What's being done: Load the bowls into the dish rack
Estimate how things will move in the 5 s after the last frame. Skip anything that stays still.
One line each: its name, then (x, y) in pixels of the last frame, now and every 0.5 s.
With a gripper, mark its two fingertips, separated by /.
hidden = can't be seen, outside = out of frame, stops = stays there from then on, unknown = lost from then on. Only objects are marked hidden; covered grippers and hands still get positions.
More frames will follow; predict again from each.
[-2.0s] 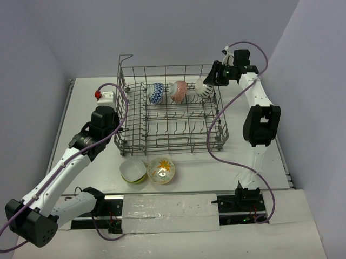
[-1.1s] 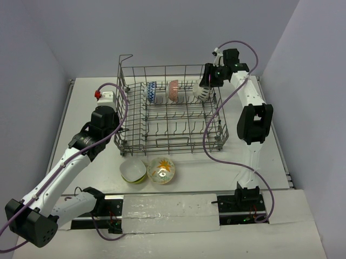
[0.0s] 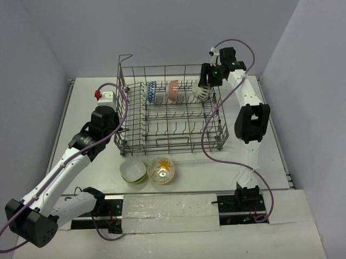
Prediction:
right gripper: (198, 86)/(205, 87) (196, 87)/(206, 87) (197, 87)/(207, 87) (199, 85)/(209, 86) (197, 83)/(207, 82) (183, 95)/(193, 93) (168, 138)/(177, 133) (162, 175)/(171, 174) (154, 191)/(165, 195) (153, 191)/(162, 195) (155, 189)/(163, 191)

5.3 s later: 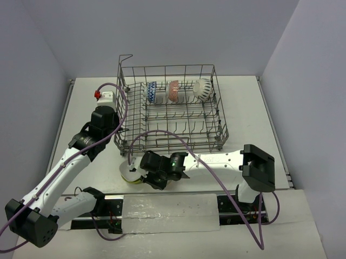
bowl with yellow flower pattern: hidden hidden hidden hidden hidden hidden (158, 163) (158, 138) (160, 109) (157, 106) (151, 110)
right gripper: (157, 188)/(163, 189) (159, 187)/(163, 188) (162, 185)/(164, 187) (164, 183)/(166, 185) (165, 181)/(168, 183) (164, 180)/(166, 181) (165, 177)/(167, 178) (162, 147)/(164, 149) (161, 113)/(162, 115) (158, 107)/(159, 109) (152, 109)/(154, 111)

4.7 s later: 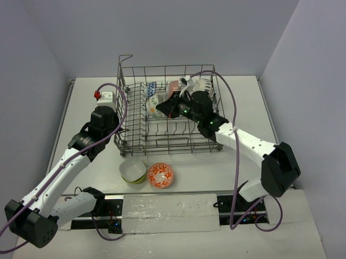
bowl with yellow flower pattern: (155, 107) (149, 111) (149, 113) (150, 114) (151, 115) (154, 119) (154, 124) stops
right gripper: (156, 107)/(157, 109) (151, 110)/(153, 112) (150, 111)/(152, 113) (151, 112)/(153, 114) (152, 113)/(153, 115) (155, 115)/(159, 118) (153, 114)/(166, 119) (157, 121)/(170, 132) (158, 155)/(172, 165) (156, 185)/(169, 190) (154, 190)/(164, 194)

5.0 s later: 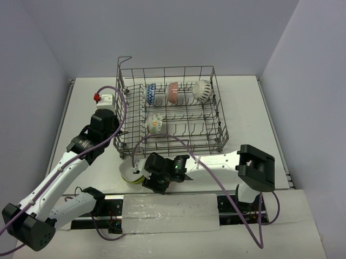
orange and white patterned bowl: hidden (159, 173) (157, 174) (158, 136) (174, 109) (179, 111) (176, 113) (177, 114) (178, 115) (181, 119) (181, 122)
right gripper: (154, 190)/(164, 194) (158, 188)/(163, 190) (155, 187)/(157, 188) (157, 145)/(158, 146) (169, 112)/(171, 114) (175, 110)/(176, 112) (174, 111)/(175, 113) (175, 112)/(176, 114) (176, 114)/(178, 117) (180, 118)/(184, 121) (179, 116)/(191, 122)

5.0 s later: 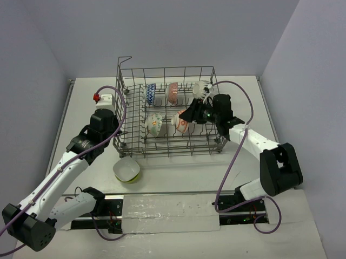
squarish green bowl with white inside: (126, 169) (126, 169) (126, 169) (126, 169) (126, 169) (126, 169) (127, 169) (128, 168) (132, 166) (148, 147) (159, 134)
right gripper: (179, 116)/(190, 122) (181, 116)/(195, 124) (155, 148)/(171, 158) (133, 180)/(147, 183) (124, 185)/(138, 187) (122, 186)/(135, 187) (122, 183)/(133, 184) (121, 181)/(127, 181) (124, 178)/(127, 179) (144, 156)/(146, 158) (157, 141)/(159, 143)

